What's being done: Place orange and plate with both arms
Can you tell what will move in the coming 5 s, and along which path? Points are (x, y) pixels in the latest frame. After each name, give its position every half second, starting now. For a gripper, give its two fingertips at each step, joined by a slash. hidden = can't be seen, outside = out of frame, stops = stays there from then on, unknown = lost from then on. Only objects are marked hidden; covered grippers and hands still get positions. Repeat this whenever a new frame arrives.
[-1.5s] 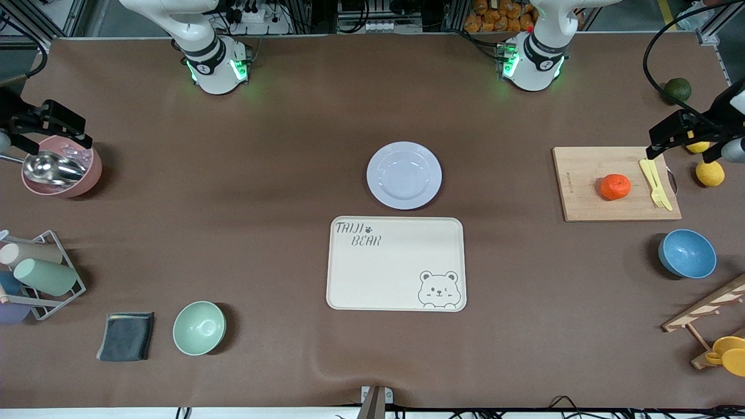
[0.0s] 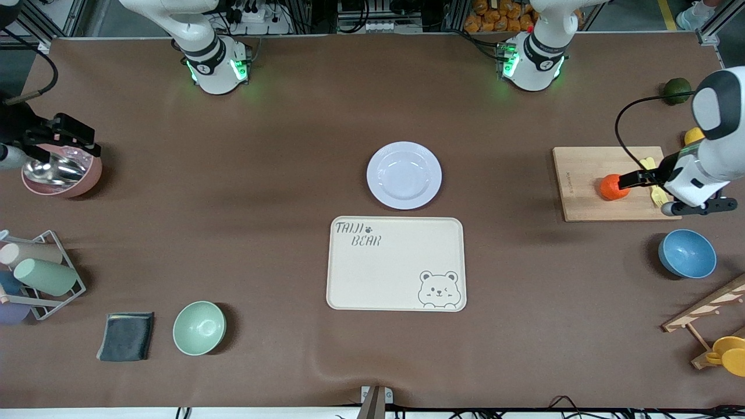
orange: (615, 186) (615, 186) (615, 186) (614, 187) (612, 187) (610, 197) (553, 204) hidden hidden hidden (398, 175)
robot's left gripper: (622, 186)/(658, 182) (607, 184)/(639, 180) (607, 185)/(639, 181) (602, 188)/(632, 184) (599, 188)/(627, 185) (603, 196)/(626, 194) (548, 207)/(573, 204) (427, 180)/(450, 174) (387, 173)/(407, 164) (387, 180)/(409, 169) (395, 195)/(423, 180)
robot's right gripper: (51, 158)/(97, 152) (55, 161)/(101, 155) (59, 162)/(104, 157) (62, 163)/(107, 157) (64, 164)/(109, 158) (68, 165)/(112, 159) (74, 168)/(116, 162) (102, 173)/(133, 167) (148, 182)/(171, 179) (192, 188)/(206, 188) (241, 201)/(252, 203)

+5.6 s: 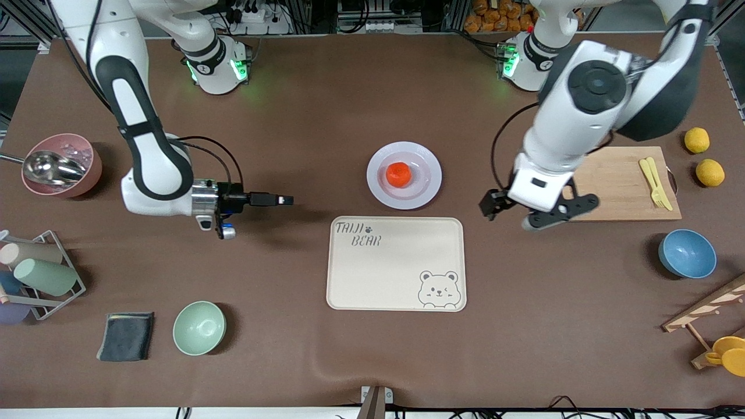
orange: (398, 175) (398, 175) (398, 175) (398, 175) (400, 175) (408, 180) (416, 186) (419, 197) (420, 212) (419, 227) (416, 242)
white round plate: (404, 176) (404, 176) (404, 176) (404, 176) (404, 176) (407, 176) (409, 177) (410, 186) (411, 201) (410, 215) (408, 230)
robot's left gripper: (490, 216)/(527, 204) (548, 221)/(592, 213) (571, 207)/(617, 197) (590, 196)/(638, 187) (630, 185)/(680, 180) (642, 172)/(693, 170) (643, 165)/(694, 164) (641, 165)/(691, 164) (640, 165)/(690, 164) (635, 177)/(684, 176) (622, 205)/(668, 204)
robot's right gripper: (284, 199)/(293, 200) (323, 195)/(332, 195) (340, 189)/(349, 189) (355, 184)/(364, 182) (366, 182)/(374, 180) (373, 182)/(376, 181) (376, 182)/(376, 182) (380, 178)/(381, 178) (382, 187)/(382, 187) (369, 221)/(369, 221) (365, 244)/(365, 244)

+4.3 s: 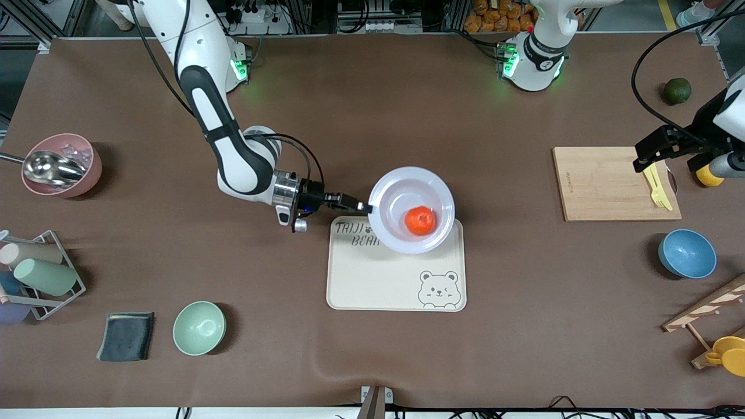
orange: (420, 221) (418, 236) (415, 250) (412, 265) stops
white round plate: (411, 210) (409, 224) (407, 239) (405, 254) stops
robot's left gripper: (638, 168)/(687, 167) (627, 194)/(675, 193) (617, 213)/(662, 213) (617, 214)/(662, 213) (625, 193)/(673, 192) (631, 173)/(680, 172) stops
robot's right gripper: (373, 209)/(373, 209) (366, 236)/(366, 236) (367, 251)/(367, 251) (369, 251)/(369, 251) (364, 249)/(368, 251) (354, 251)/(360, 256) (318, 251)/(329, 259) (274, 249)/(287, 258) (218, 243)/(236, 249) (169, 228)/(195, 229) (116, 192)/(151, 190)

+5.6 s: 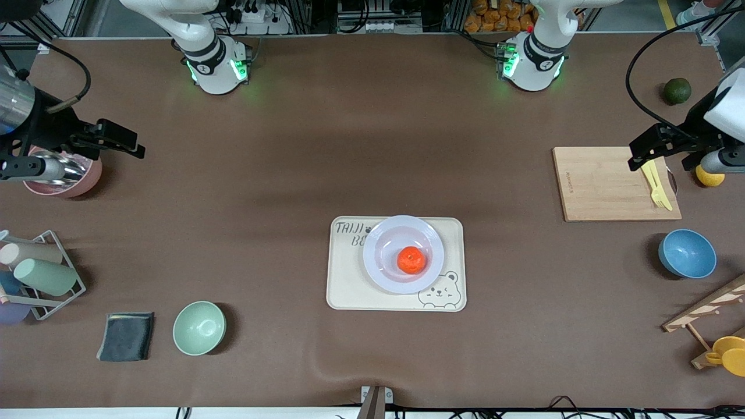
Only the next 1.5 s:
robot's left gripper: (633, 167)/(682, 166) (634, 167)/(684, 166) (636, 161)/(686, 160) (640, 152)/(690, 151)
robot's right gripper: (101, 155)/(143, 154) (125, 168)/(164, 168) (120, 171)/(159, 171) (111, 175)/(152, 176)

